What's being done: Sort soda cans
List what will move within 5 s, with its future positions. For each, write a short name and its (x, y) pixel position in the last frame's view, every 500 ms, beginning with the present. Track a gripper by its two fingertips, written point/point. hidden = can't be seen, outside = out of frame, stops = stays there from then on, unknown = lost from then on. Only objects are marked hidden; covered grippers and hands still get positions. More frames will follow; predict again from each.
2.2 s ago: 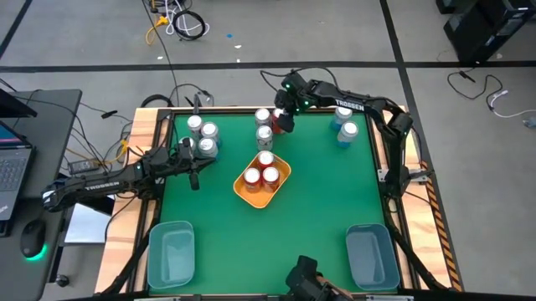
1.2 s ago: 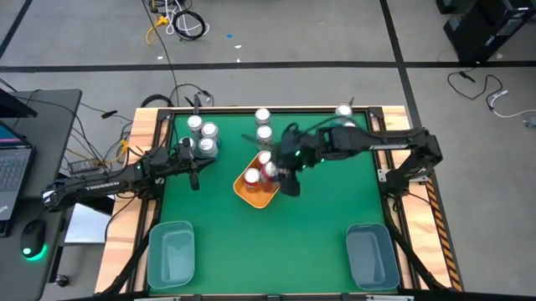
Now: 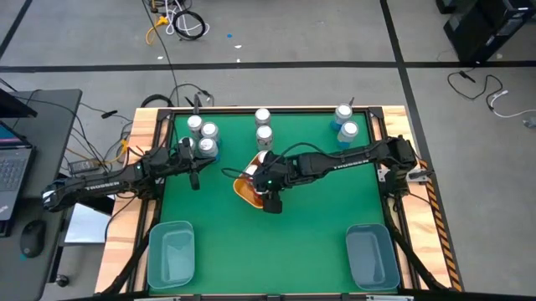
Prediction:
blue soda can: (347, 135) (347, 135) (347, 135) (347, 135) (347, 135) (347, 135) hidden hidden (345, 138) (348, 157) (358, 185)
robot's left gripper: (216, 159)/(216, 159) (216, 159)/(216, 159) (216, 159)/(216, 159) (216, 160)/(216, 160) (223, 175)/(223, 175) (233, 194)/(233, 194) stops
robot's right gripper: (259, 195)/(261, 179) (258, 196)/(258, 177) (262, 182)/(263, 164) (280, 159)/(280, 158) (297, 157)/(297, 157) (325, 139)/(326, 138) (338, 135)/(353, 127) (342, 133)/(360, 123) (336, 138)/(349, 129) (333, 156)/(342, 145) (347, 202)/(357, 190)

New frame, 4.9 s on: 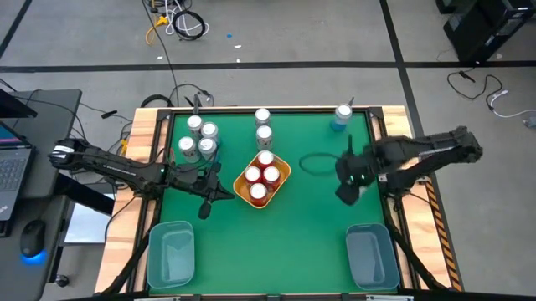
blue soda can: (358, 185) hidden hidden hidden hidden (329, 167) (330, 164) (337, 162) stops
blue-gray plastic bin: (372, 257) (372, 257) (370, 253) (358, 232) (341, 200) (337, 181) (336, 178) stops
robot's right gripper: (344, 193)/(353, 181) (360, 234)/(369, 221) (353, 242)/(362, 228) (337, 217)/(345, 203) (318, 185)/(327, 172) (315, 171)/(322, 159) (317, 170)/(327, 154) (331, 167)/(338, 154) (331, 167)/(339, 153) (333, 169)/(341, 152) (330, 163)/(335, 145)

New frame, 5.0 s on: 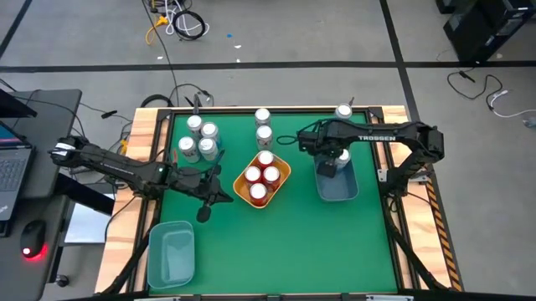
blue soda can: (341, 118) (341, 118) (341, 118) (341, 118) (341, 118) (341, 119) (336, 122) (327, 126) (320, 138) (322, 156) (323, 160)
robot's left gripper: (233, 200)/(233, 200) (231, 189)/(231, 189) (229, 177)/(229, 177) stops
robot's right gripper: (330, 163)/(335, 145) (342, 148)/(345, 137) (333, 124)/(341, 115) (336, 114)/(348, 105) (334, 113)/(346, 105) (334, 116)/(345, 109) (335, 122)/(347, 114) (334, 117)/(344, 107) (318, 143)/(325, 130) (321, 162)/(326, 148) (320, 164)/(325, 151)

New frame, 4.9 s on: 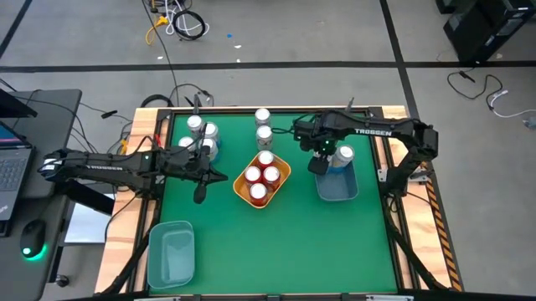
blue soda can: (323, 160) (324, 161) (327, 165) (334, 174) (340, 183) stops
robot's right gripper: (320, 164)/(326, 151) (319, 167)/(324, 153) (324, 171)/(332, 158) (341, 182)/(353, 171) (341, 188)/(352, 178) (340, 188)/(355, 175) (344, 181)/(357, 168) (339, 181)/(352, 168) (340, 185)/(350, 173) (346, 189)/(356, 178) (342, 189)/(353, 176)

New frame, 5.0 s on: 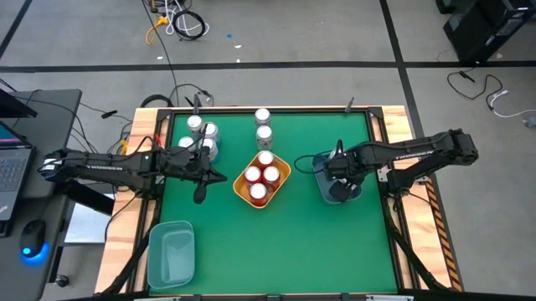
robot's left gripper: (227, 179)/(227, 179) (224, 171)/(224, 171) (199, 148)/(199, 149) (201, 144)/(201, 144) (181, 145)/(183, 147) (181, 139)/(189, 153) (183, 132)/(192, 145) (180, 140)/(190, 151) (185, 139)/(194, 150) (175, 132)/(182, 141) (177, 140)/(184, 149)
robot's right gripper: (342, 189)/(353, 176) (340, 187)/(350, 173) (319, 179)/(327, 164) (274, 166)/(279, 149) (264, 168)/(268, 152) (264, 171)/(267, 155) stops

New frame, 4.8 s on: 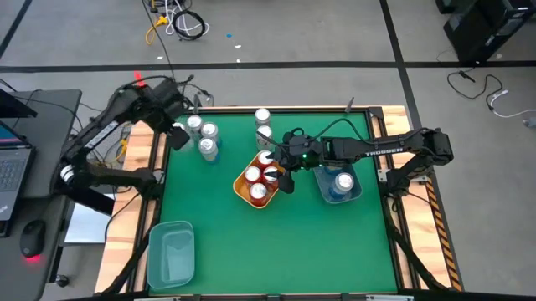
silver soda can: (182, 137) (193, 173) (178, 220) hidden hidden hidden hidden (191, 195) stops
light teal plastic bin: (171, 254) (171, 254) (171, 254) (171, 254) (179, 235) (190, 217) (191, 212) stops
robot's left gripper: (171, 129)/(180, 138) (182, 162)/(187, 174) (166, 207)/(172, 219) (163, 225)/(171, 238) (178, 210)/(186, 222) (198, 195)/(205, 207) (185, 189)/(195, 199) (183, 192)/(193, 201) (178, 192)/(193, 207) (179, 176)/(195, 193) (194, 152)/(197, 157)
robot's right gripper: (265, 173)/(267, 158) (265, 173)/(267, 158) (265, 173)/(267, 159) (265, 173)/(267, 159) (265, 174)/(267, 161) (266, 177)/(268, 163) (267, 177)/(268, 164) (267, 178)/(268, 165) (267, 178)/(268, 165) (265, 178)/(266, 164) (248, 171)/(249, 159)

